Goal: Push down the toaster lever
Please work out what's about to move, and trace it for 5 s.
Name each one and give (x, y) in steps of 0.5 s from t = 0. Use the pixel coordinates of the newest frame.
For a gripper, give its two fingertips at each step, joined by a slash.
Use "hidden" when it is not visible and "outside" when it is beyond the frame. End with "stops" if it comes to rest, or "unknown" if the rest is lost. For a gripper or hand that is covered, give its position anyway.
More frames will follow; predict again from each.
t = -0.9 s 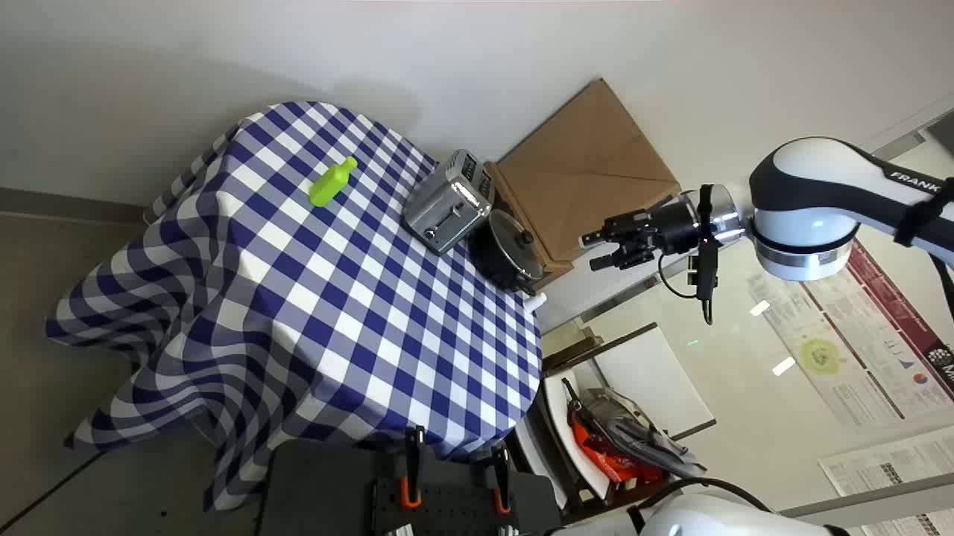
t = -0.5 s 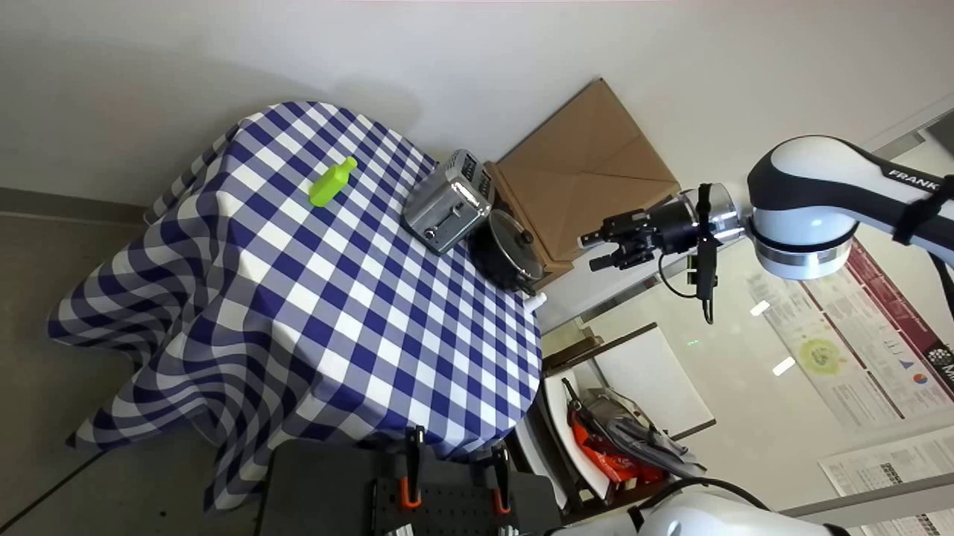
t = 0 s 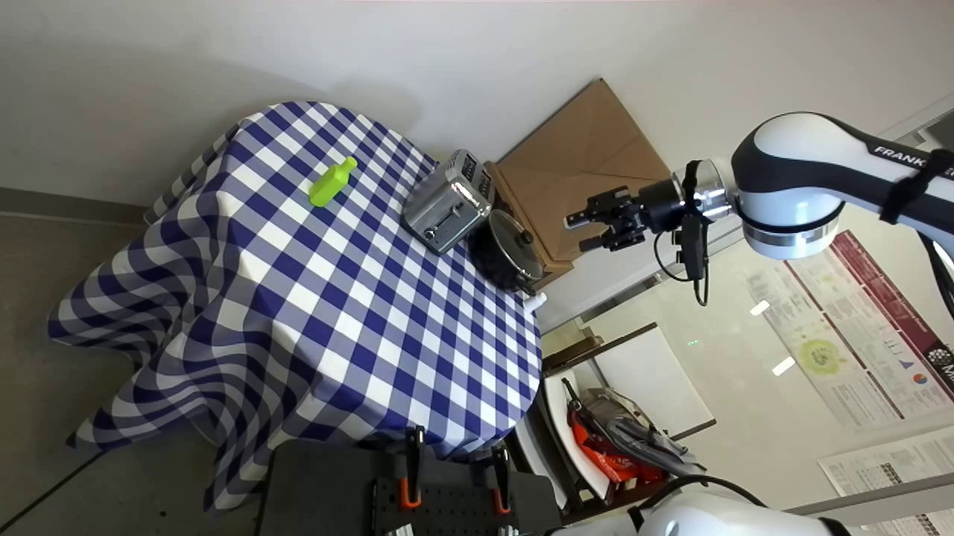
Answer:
gripper: (581, 248)/(566, 226) (564, 207)/(556, 196) (546, 183)/(546, 183) (523, 173)/(523, 172) (497, 167)/(497, 167) (483, 180)/(483, 180) (471, 191)/(471, 191) (465, 199)/(465, 199) (455, 203)/(455, 203) (444, 210)/(444, 210) (425, 219)/(425, 219)

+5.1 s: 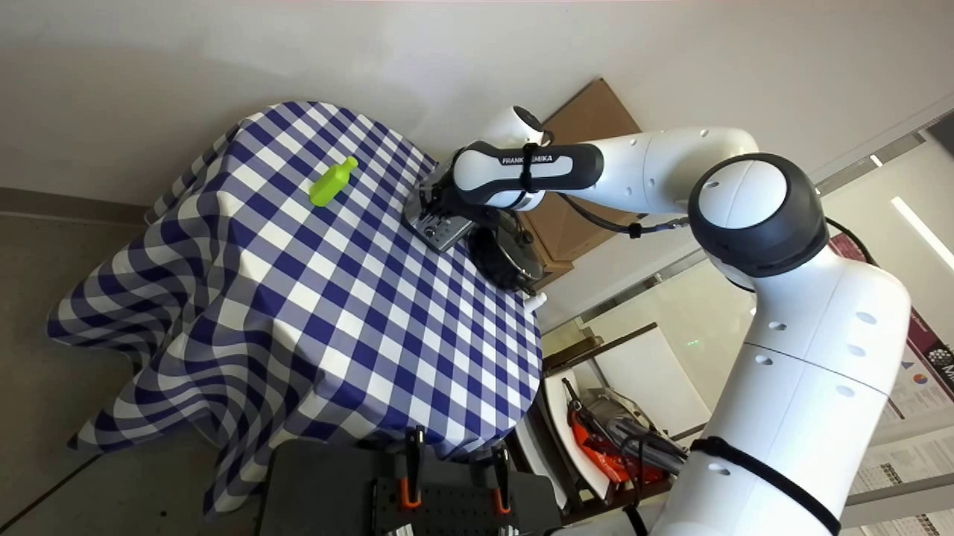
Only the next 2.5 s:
gripper: (423, 220)/(422, 220) (420, 221)/(420, 221) (415, 224)/(415, 224) (411, 225)/(411, 225) (420, 222)/(419, 222) (456, 224)/(455, 224)

